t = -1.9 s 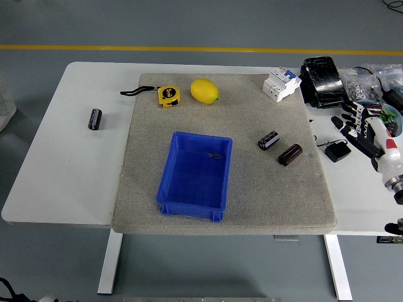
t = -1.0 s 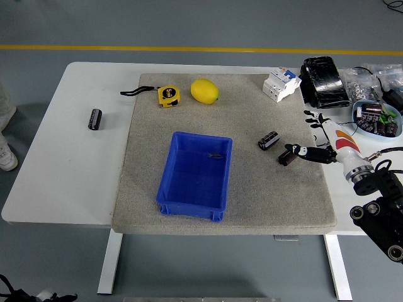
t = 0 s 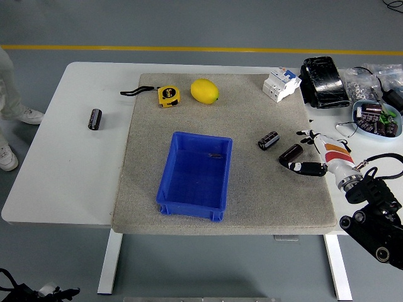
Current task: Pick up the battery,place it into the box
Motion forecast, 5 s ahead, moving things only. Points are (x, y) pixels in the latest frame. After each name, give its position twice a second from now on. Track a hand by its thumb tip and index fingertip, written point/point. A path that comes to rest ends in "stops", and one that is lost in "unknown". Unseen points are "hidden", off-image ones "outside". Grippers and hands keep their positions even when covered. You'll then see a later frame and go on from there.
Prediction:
dark brown cylindrical battery: (290, 155) (290, 154) (290, 154) (290, 155) (292, 150) (272, 131) (214, 137) (194, 169) (192, 176) stops
right robot hand: (283, 164)/(297, 133) (281, 162)/(293, 135) (280, 162)/(293, 134) (280, 162)/(292, 136) (281, 157)/(294, 131) (262, 139)/(273, 109) (204, 147)/(209, 113) (187, 170)/(184, 133) (205, 144)/(210, 96) (238, 131)/(249, 95) (259, 134)/(271, 108)
left robot hand: (79, 291)/(72, 299) (81, 290)/(72, 298) (81, 290)/(74, 298) (82, 290)/(74, 298) (81, 291)/(73, 299) (77, 290)/(69, 298) (74, 288)/(66, 296) (73, 284)/(65, 293) (74, 285)/(65, 293) (74, 286)/(67, 294) (76, 287)/(69, 294)

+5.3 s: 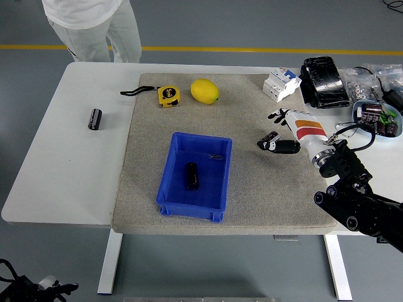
black striped cylindrical battery: (269, 140) (269, 140) (269, 140) (268, 141) (269, 141) (271, 140) (273, 135) (262, 122) (205, 134) (189, 158) (186, 179)
right robot hand: (259, 145)/(268, 117) (261, 147)/(272, 122) (260, 147)/(270, 124) (257, 149)/(267, 126) (260, 148)/(271, 128) (263, 146)/(273, 130) (264, 141)/(275, 127) (253, 128)/(263, 114) (198, 144)/(206, 122) (184, 168)/(186, 143) (188, 149)/(190, 119)
left robot hand: (78, 286)/(71, 294) (80, 284)/(73, 291) (83, 281)/(76, 289) (84, 280)/(77, 287) (84, 279)/(78, 287) (84, 280)/(77, 287) (81, 282)/(75, 289) (78, 285)/(71, 292) (76, 282)/(69, 290) (77, 279)/(70, 287) (77, 278)/(70, 286)

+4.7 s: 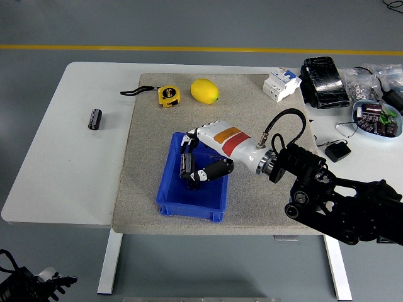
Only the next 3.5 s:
black striped cylindrical battery: (187, 166) (185, 185) (184, 198) stops
right robot hand: (183, 176)/(183, 151) (191, 135)/(193, 102) (212, 89)/(216, 62) (258, 71)/(248, 62) (259, 93)/(250, 86) (248, 113)/(254, 109) (248, 114)/(256, 105) (245, 122)/(253, 112)

